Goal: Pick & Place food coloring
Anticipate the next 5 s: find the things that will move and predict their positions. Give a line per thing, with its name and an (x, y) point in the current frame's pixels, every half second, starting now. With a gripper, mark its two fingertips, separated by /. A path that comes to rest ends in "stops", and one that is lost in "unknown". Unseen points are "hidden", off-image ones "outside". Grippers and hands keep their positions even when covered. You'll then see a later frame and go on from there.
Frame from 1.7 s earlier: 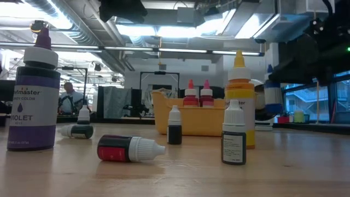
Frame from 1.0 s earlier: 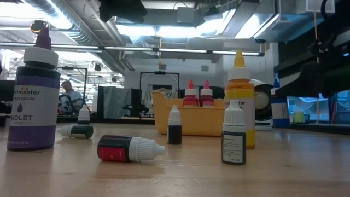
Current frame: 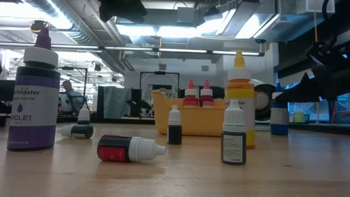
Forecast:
blue food coloring bottle: (279, 109) (278, 109) (278, 109) (273, 101) (259, 79) (246, 58) (234, 56) (221, 95) (223, 103) stops
robot's left gripper: (143, 21)/(145, 15) (143, 21)/(145, 15) (143, 21)/(145, 15) (143, 21)/(145, 15) (143, 21)/(146, 15) (143, 21)/(145, 15) (154, 6)/outside stops
robot's right gripper: (275, 101)/(279, 102) (274, 100)/(277, 103) (272, 102)/(274, 103) (275, 101)/(276, 103) (274, 97)/(275, 99) (269, 86)/(269, 88) (236, 40)/(238, 44) (222, 87)/(224, 87) (220, 96)/(223, 95) (221, 79)/(224, 80) (248, 42)/(236, 51)

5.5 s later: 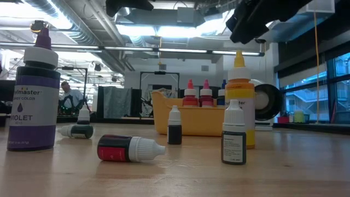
yellow food coloring bottle: (240, 103) (240, 103) (240, 103) (231, 93) (222, 83) (219, 92) (220, 101) (220, 105) stops
robot's left gripper: (153, 8)/(156, 1) (153, 8)/(155, 1) (156, 25)/(159, 19) (157, 26)/(159, 20) outside outside outside outside outside outside outside
robot's right gripper: (250, 26)/(234, 40) (250, 7)/(223, 30) (247, 70)/(226, 77) (241, 67)/(230, 71) (220, 46)/(221, 51) (215, 82)/(218, 84) (217, 95)/(219, 96) (217, 93)/(220, 94) outside/(173, 14) outside outside/(143, 2)

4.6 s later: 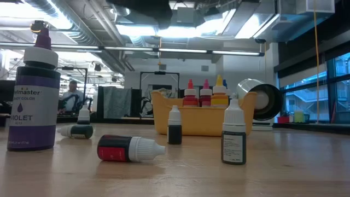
violet food coloring bottle: (34, 94) (34, 94) (34, 94) (34, 94) (38, 94) (84, 58) (170, 36) (188, 55) (195, 80) (199, 99) (199, 102)
robot's left gripper: outside outside outside (73, 52)/(43, 32) (68, 73)/(33, 62) (87, 48)/(73, 41) (170, 19)/(169, 12) (201, 61)/(203, 60) (199, 75)/(201, 74) (199, 85)/(202, 84) (199, 84)/(202, 84)
robot's right gripper: outside outside/(171, 12) outside outside outside outside outside outside outside/(310, 10) outside/(317, 4) outside

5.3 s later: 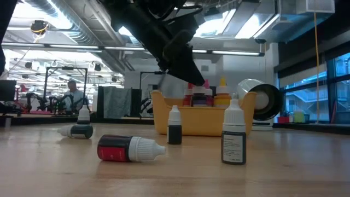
robot's left gripper: (199, 84)/(202, 84) (204, 45)/(207, 38) (205, 18)/(207, 8) (203, 18)/(205, 8) (199, 20)/(200, 10) (130, 29)/(129, 17) (92, 43)/(91, 35) (80, 41)/(78, 33) (83, 41)/(82, 33) (61, 43)/(56, 35) (20, 63)/(9, 57)
robot's right gripper: outside outside outside outside outside (231, 47)/(233, 50) (175, 72)/(176, 74) (170, 106)/(170, 106) (168, 112)/(169, 112) (166, 96)/(167, 96) (174, 38)/(175, 39)

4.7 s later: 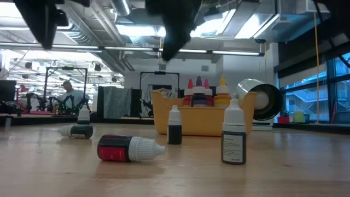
robot's left gripper: (47, 49)/(41, 43) outside outside outside outside outside (149, 15)/(149, 10) (189, 72)/(190, 70) (180, 106)/(182, 105) (181, 104)/(183, 103) (191, 91)/(192, 87)
robot's right gripper: (164, 64)/(166, 66) (188, 43)/(188, 45) (193, 38)/(195, 42) (194, 35)/(196, 40) (195, 36)/(196, 41) (206, 20)/(205, 27) (225, 10)/(222, 18) (249, 19)/(246, 28) (241, 18)/(239, 31) outside/(230, 14) (230, 39)/(221, 51)

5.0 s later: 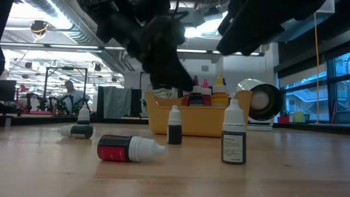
dropper bottle with white label: (234, 133) (234, 133) (234, 133) (234, 133) (234, 133) (233, 133) (231, 131) (235, 83) (196, 43) (179, 66) (162, 89)
robot's left gripper: (191, 91)/(192, 87) (199, 39)/(199, 32) (199, 21)/(199, 14) (198, 22)/(197, 14) (198, 22)/(197, 14) (197, 23)/(197, 15) (196, 25)/(196, 17) outside outside outside (129, 1)/outside
robot's right gripper: (230, 39)/(221, 51) (238, 80)/(228, 88) (267, 78)/(232, 97) (268, 80)/(232, 97) (241, 94)/(217, 102) (239, 113)/(224, 114) (230, 125)/(221, 123) (235, 85)/(231, 87) (194, 35)/(195, 38) (172, 70)/(174, 72) (157, 93)/(160, 94)

